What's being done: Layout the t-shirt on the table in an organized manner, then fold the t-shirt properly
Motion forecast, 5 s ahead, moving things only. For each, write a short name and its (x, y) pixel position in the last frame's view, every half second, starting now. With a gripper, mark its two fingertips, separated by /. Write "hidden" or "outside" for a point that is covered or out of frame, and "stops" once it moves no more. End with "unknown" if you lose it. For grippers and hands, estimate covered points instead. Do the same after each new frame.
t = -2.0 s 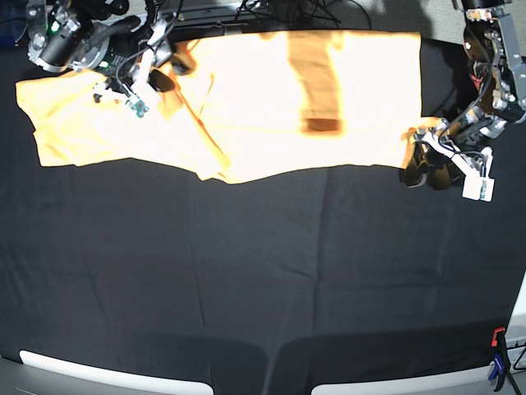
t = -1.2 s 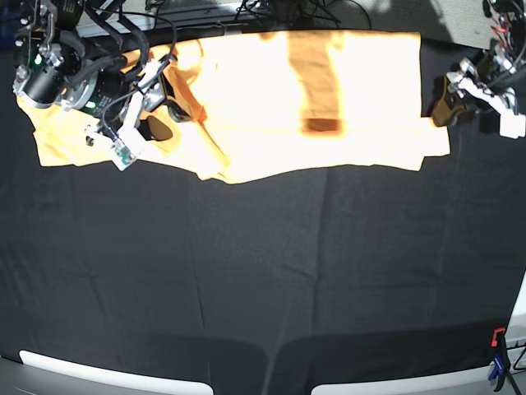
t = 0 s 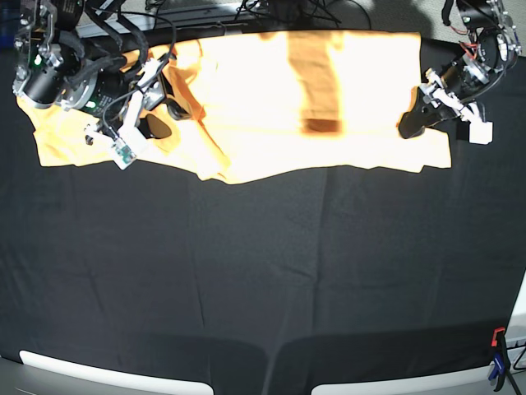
yellow t-shirt: (242, 108) (251, 110) (260, 113) (214, 110) (202, 111) stops
robot's left gripper: (404, 123)/(396, 124) (416, 139)/(416, 139) (422, 155)/(421, 155) (270, 145)/(269, 145) (212, 147)/(211, 146) (195, 145)/(186, 140) (167, 150)/(146, 130) (275, 199)/(251, 187) (311, 195)/(288, 183) stops
robot's right gripper: (189, 114)/(172, 132) (183, 121)/(166, 139) (129, 152)/(110, 166) (123, 178)/(103, 192) (123, 178)/(103, 192) (122, 181)/(102, 196) (64, 199)/(45, 209) (28, 153)/(15, 154) (72, 117)/(59, 120) (102, 115)/(92, 117) (85, 138)/(84, 139)

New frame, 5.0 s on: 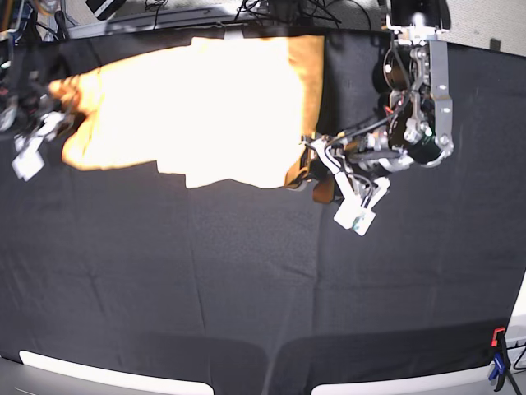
yellow t-shirt: (200, 112) (205, 119) (212, 121) (219, 119) (224, 118) (224, 118) (224, 118) (224, 118) (224, 119) (226, 121) (241, 127)
robot's left gripper: (312, 191)/(289, 179) (329, 159)/(306, 147) (348, 131)/(326, 119) (352, 132)/(330, 120) (348, 142)/(326, 130) (348, 142)/(327, 130) (348, 141)/(326, 130) (287, 88)/(287, 88) (256, 49)/(256, 49) (279, 72)/(279, 72) (380, 153)/(380, 153)
robot's right gripper: (85, 138)/(84, 139) (103, 171)/(102, 172) (195, 133)/(193, 135) (286, 109)/(269, 131) (224, 152)/(205, 171) (209, 83)/(193, 103) (289, 47)/(279, 73) (188, 186)/(188, 186) (197, 213)/(197, 214) (185, 197)/(184, 198) (193, 174)/(192, 174)

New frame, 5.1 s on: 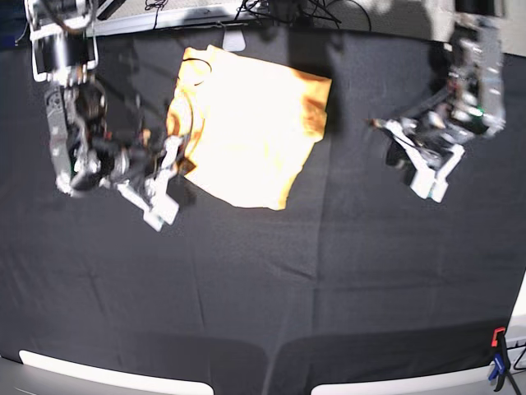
yellow t-shirt: (245, 128) (245, 127) (250, 124) (269, 117) (278, 107) (278, 107) (281, 99) stops
robot's left gripper: (388, 160)/(388, 160) (336, 76)/(336, 76) (323, 100)/(323, 100) (346, 157)/(346, 157) (347, 158)/(347, 158) (361, 105)/(361, 105) (359, 141)/(359, 141) (380, 160)/(380, 160) (435, 70)/(435, 70) outside outside
robot's right gripper: (196, 161)/(195, 161) (177, 185)/(177, 186) (192, 160)/(191, 161) (218, 110)/(218, 111) (234, 91)/(234, 91) (196, 144)/(195, 144) (262, 66)/(261, 66) (238, 93)/(238, 94) (156, 73)/(155, 73) outside outside

